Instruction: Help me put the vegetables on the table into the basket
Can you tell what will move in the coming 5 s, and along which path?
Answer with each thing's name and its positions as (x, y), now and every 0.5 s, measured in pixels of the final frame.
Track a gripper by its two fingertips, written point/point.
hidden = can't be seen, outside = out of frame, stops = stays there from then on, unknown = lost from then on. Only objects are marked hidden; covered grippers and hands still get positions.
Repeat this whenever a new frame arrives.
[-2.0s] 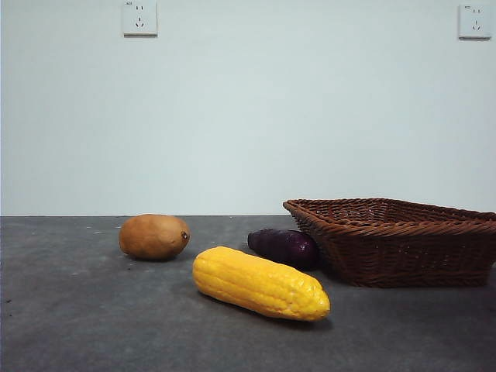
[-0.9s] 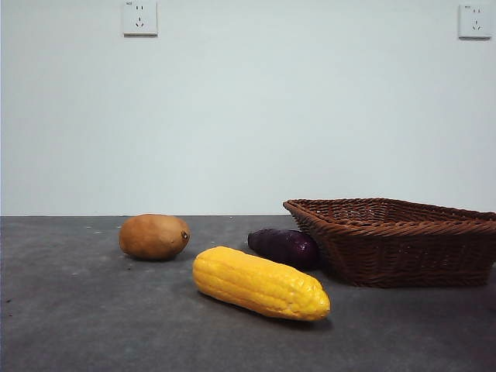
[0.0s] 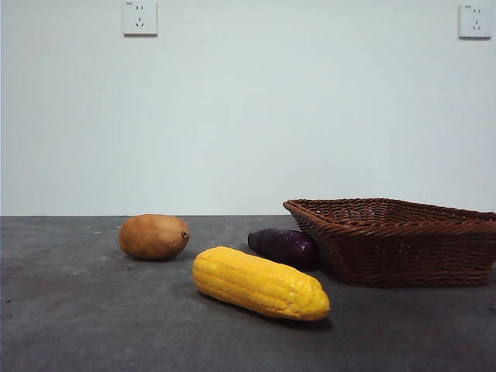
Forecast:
brown wicker basket: (395, 241) (395, 241) (395, 241) (395, 241) (395, 241) (395, 241) (395, 232) (411, 184) (419, 140) (426, 141) (430, 142)
yellow corn cob: (260, 284) (260, 284) (260, 284) (260, 284) (260, 284) (260, 284) (260, 284) (260, 284) (260, 284) (260, 284) (259, 265)
left gripper: outside (3, 145)/(5, 139) (42, 144)/(47, 138) (42, 144)/(47, 138) (41, 145)/(47, 139) (58, 121)/(63, 114) (68, 114)/(75, 105) (107, 125)/(125, 110) (200, 173)/(222, 154) (222, 290)/(250, 239) (230, 290)/(247, 246)
right gripper: outside outside outside (438, 171)/(494, 184) (399, 199)/(470, 214) (413, 219)/(452, 219) (430, 210)/(443, 206) (442, 146)/(455, 139) (464, 97)/(477, 90) (471, 99)/(483, 92) (476, 99)/(488, 92)

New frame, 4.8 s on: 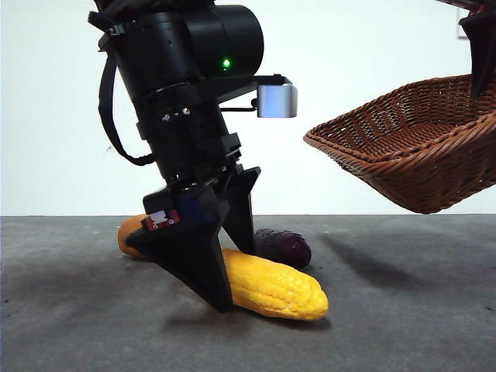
brown wicker basket: (429, 142) (432, 142) (435, 142) (407, 130) (370, 119) (392, 140) (408, 145) stops
yellow corn cob: (260, 284) (257, 241) (240, 145) (259, 85) (281, 75) (319, 147) (334, 160) (338, 162) stops
left gripper: (227, 311)/(252, 260) (233, 264)/(241, 229) (213, 156)/(245, 145) (232, 94)/(283, 84) (259, 89)/(311, 62) (204, 134)/(273, 90) (118, 156)/(166, 161) (129, 228)/(141, 205) (148, 235)/(152, 209) (152, 245)/(158, 215) (147, 256)/(158, 224)
right gripper: (474, 100)/(487, 93) (477, 98)/(489, 92) (482, 98)/(493, 91) (449, 88)/(461, 81) (406, 79)/(420, 72) (415, 92)/(429, 83) (428, 97)/(442, 87) stops

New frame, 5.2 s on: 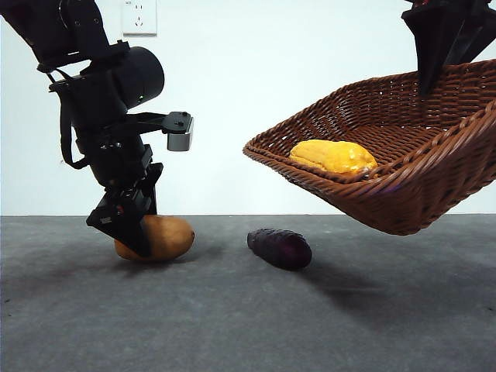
brown wicker basket: (407, 146) (404, 145) (391, 142) (366, 119) (358, 111) (423, 132) (458, 130) (453, 122) (451, 122) (429, 117) (356, 83)
yellow corn cob: (336, 161) (333, 160) (325, 156) hidden hidden (380, 143) (407, 134) hidden hidden hidden hidden
brown potato: (154, 238) (165, 157) (253, 88) (343, 52) hidden (438, 111) (464, 107) (461, 98) (460, 98) (439, 93) hidden
purple eggplant: (280, 248) (280, 248) (280, 248) (280, 248) (280, 248) (280, 248) (280, 248) (277, 249) (265, 247) (262, 76) (274, 39)
left gripper: (146, 257)/(157, 226) (147, 169)/(176, 158) (225, 112)/(276, 81) (307, 84)/(376, 43) (309, 88)/(402, 38) (226, 151)/(301, 117) (239, 218)/(307, 193) (236, 252)/(295, 236) (250, 245)/(281, 241) (244, 74)/(278, 69) (258, 46)/(301, 37)
right gripper: (423, 98)/(437, 88) (422, 98)/(436, 88) (418, 96)/(432, 86) (407, 80)/(421, 72) (398, 72)/(412, 66) (472, 87)/(484, 81) outside outside outside (489, 74)/(494, 70) (406, 55)/(419, 51)

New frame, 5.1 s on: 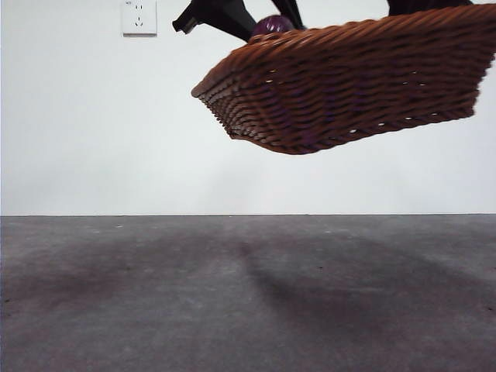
brown wicker basket: (347, 79) (334, 83) (376, 156) (389, 229) (392, 243) stops
yellow corn cob: hidden hidden (309, 161) (331, 221) (337, 232) stops
brown potato: hidden hidden (360, 142) (377, 217) (382, 231) stops
left gripper: (260, 43)/(304, 35) (248, 56)/(329, 16) outside outside outside outside outside outside outside outside outside
right gripper: (395, 53)/(409, 48) (379, 57)/(393, 52) (405, 123)/(418, 118) (422, 206)/(435, 202) (417, 190)/(474, 215) outside outside outside outside outside outside

